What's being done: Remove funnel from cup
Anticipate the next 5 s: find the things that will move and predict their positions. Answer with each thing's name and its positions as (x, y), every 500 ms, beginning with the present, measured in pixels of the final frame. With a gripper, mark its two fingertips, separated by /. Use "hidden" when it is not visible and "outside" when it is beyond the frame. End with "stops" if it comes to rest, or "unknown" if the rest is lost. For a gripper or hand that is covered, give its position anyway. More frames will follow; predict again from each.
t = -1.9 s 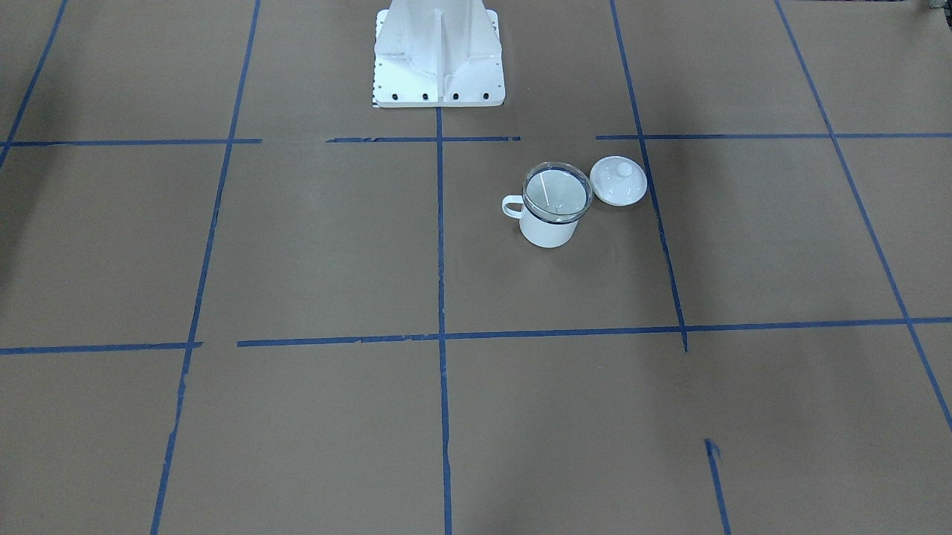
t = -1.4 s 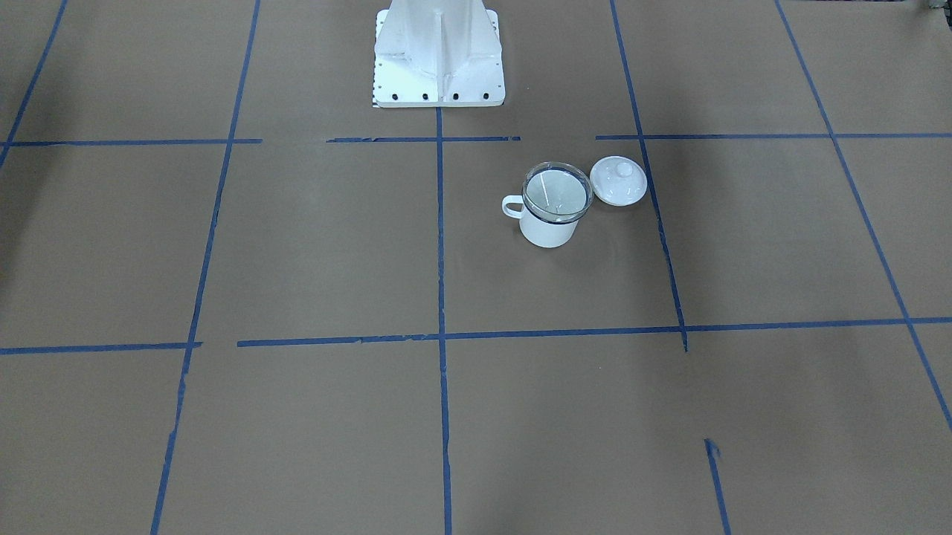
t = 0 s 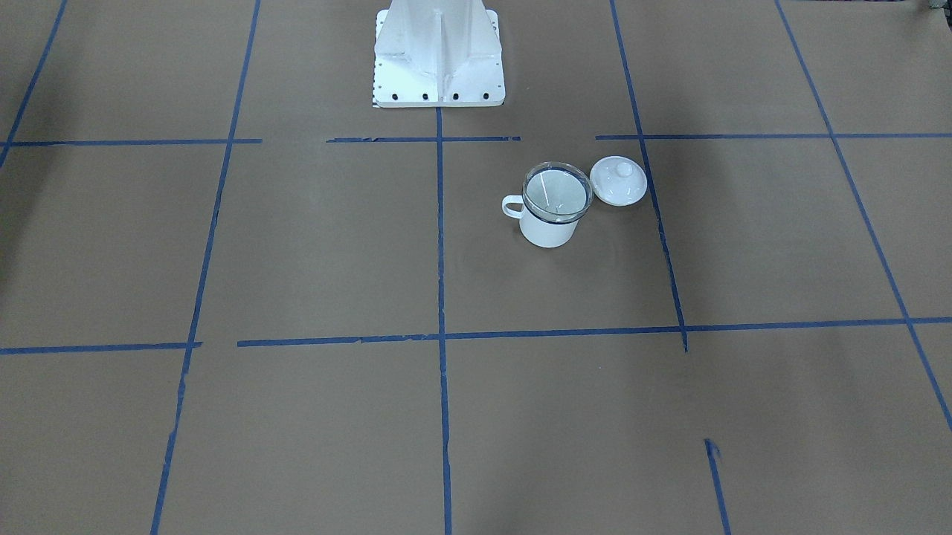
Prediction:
robot's left gripper: outside outside (924, 192)/(873, 193) (724, 198)/(679, 213) (624, 183)/(579, 203) (586, 184)/(542, 206) (570, 182)/(528, 206) (559, 184)/(518, 207) (550, 192)/(518, 210) (545, 202)/(522, 215) (542, 208)/(526, 217)

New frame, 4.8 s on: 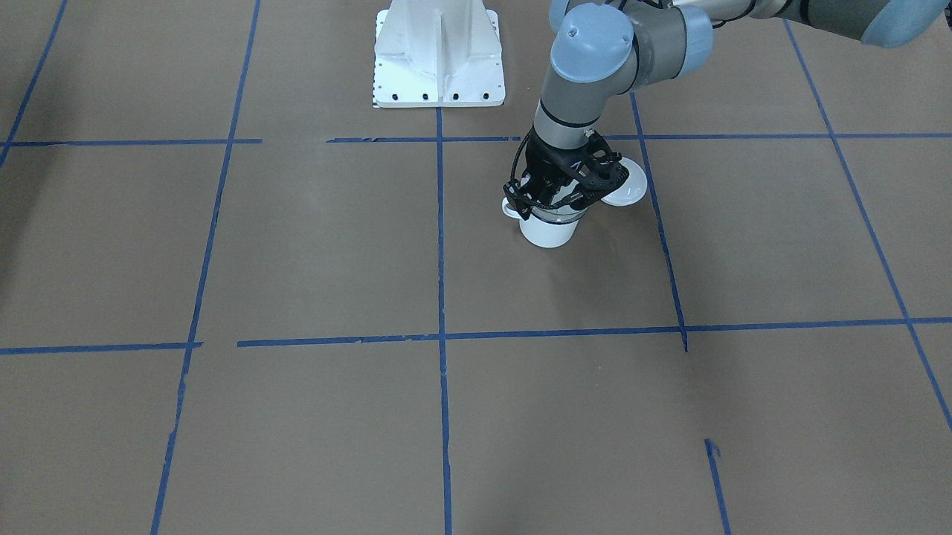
clear funnel: (556, 195) (557, 188) (572, 167) (590, 201) (603, 284) (604, 322) (606, 360) (606, 384) stops
robot's left gripper: (544, 206)/(523, 217) (534, 210)/(532, 211) (548, 176)/(546, 177) (567, 204)/(566, 205) (585, 300)/(584, 301) (613, 365)/(612, 366) (602, 381)/(602, 382) (604, 377)/(597, 383) (612, 317)/(591, 331) (625, 222)/(596, 244) (646, 145)/(615, 166)

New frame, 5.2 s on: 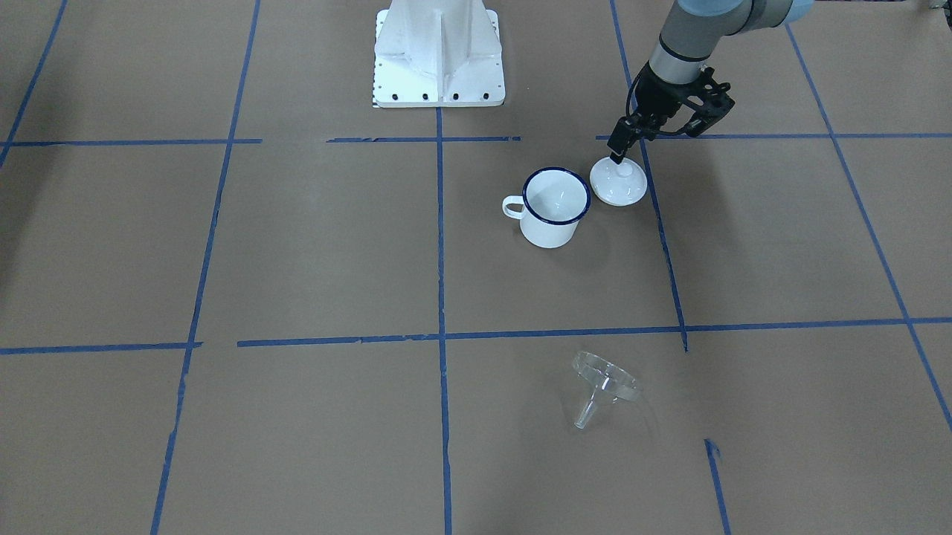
white round lid: (619, 180) (619, 180) (619, 180) (619, 180) (619, 180) (616, 176) (609, 162) (596, 160) (576, 174) (556, 188) (556, 191)
robot's left gripper: (646, 141)/(615, 162) (637, 153)/(608, 174) (627, 165)/(606, 180) (629, 165)/(609, 180) (632, 166)/(615, 179) (630, 160)/(618, 169) (652, 125)/(639, 134) (591, 149)/(577, 160) (569, 164)/(555, 176) (565, 172)/(551, 184) (568, 175)/(554, 186)

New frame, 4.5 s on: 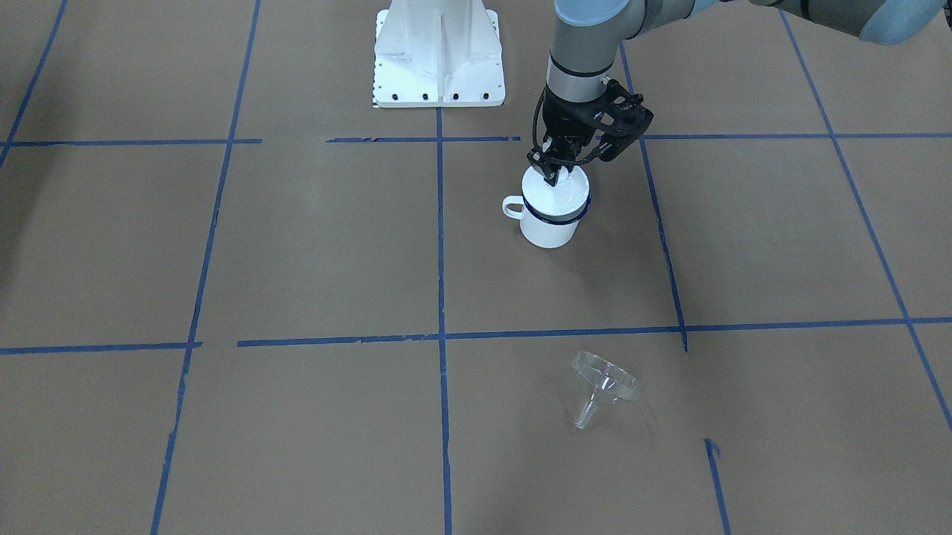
robot's left gripper: (565, 172)/(551, 184) (568, 175)/(555, 187) (571, 177)/(557, 189) (569, 180)/(555, 192) (569, 181)/(555, 192) (569, 180)/(555, 191) (568, 178)/(554, 190) (568, 178)/(554, 189) (569, 178)/(556, 190) (574, 175)/(555, 192) (586, 162)/(549, 192)

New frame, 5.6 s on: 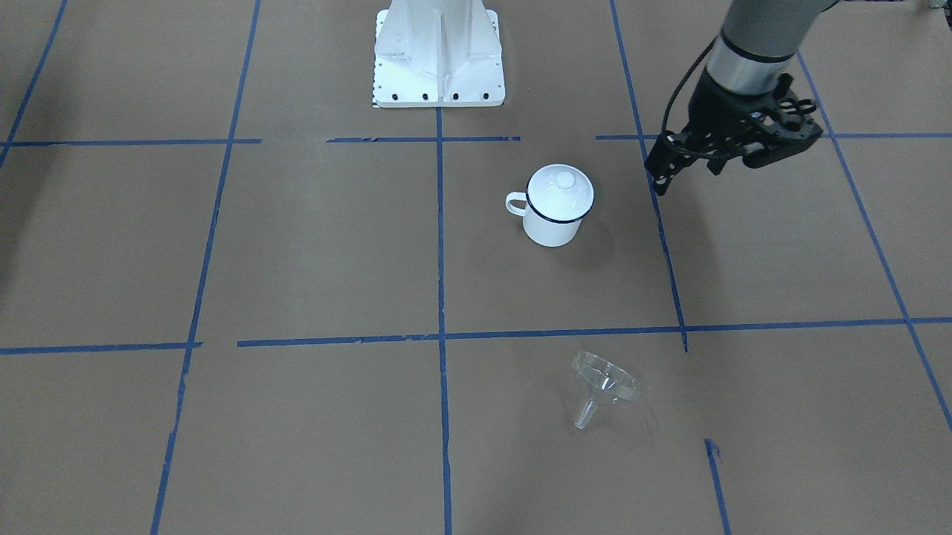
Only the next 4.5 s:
robot's left gripper: (707, 174)/(656, 192) (880, 172)/(819, 183) outside outside outside outside outside stops

